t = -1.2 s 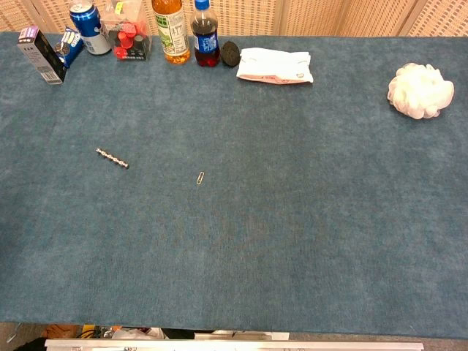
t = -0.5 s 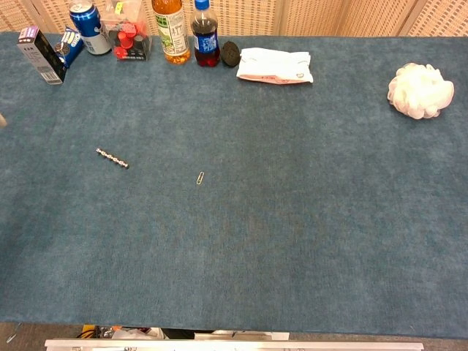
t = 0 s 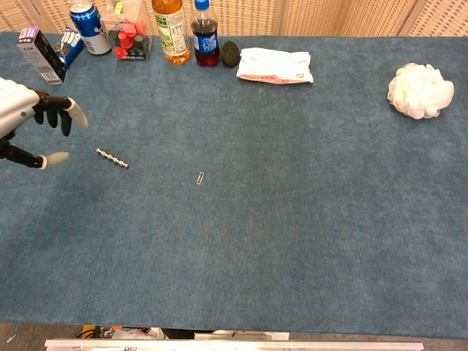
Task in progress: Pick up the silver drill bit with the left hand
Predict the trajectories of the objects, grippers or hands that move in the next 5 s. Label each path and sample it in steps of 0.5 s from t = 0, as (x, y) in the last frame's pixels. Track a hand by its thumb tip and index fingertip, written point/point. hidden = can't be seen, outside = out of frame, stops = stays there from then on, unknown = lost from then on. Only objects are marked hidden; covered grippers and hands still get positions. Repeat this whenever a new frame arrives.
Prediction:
left robot hand: (68, 155)/(86, 126) (104, 161)/(126, 137) (107, 155)/(120, 139) (105, 156)/(116, 142) (111, 161)/(119, 148) (117, 165)/(124, 153) (118, 167)/(122, 157) (118, 166)/(120, 158) (118, 165)/(120, 159) (119, 165)/(119, 160) (122, 166)/(122, 160)

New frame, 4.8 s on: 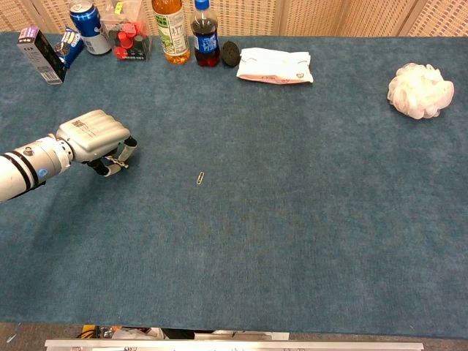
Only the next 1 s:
silver drill bit: (113, 159) (118, 159) (151, 158)
left robot hand: (120, 166)/(120, 160) (127, 165)/(127, 159) (158, 162)/(157, 156)

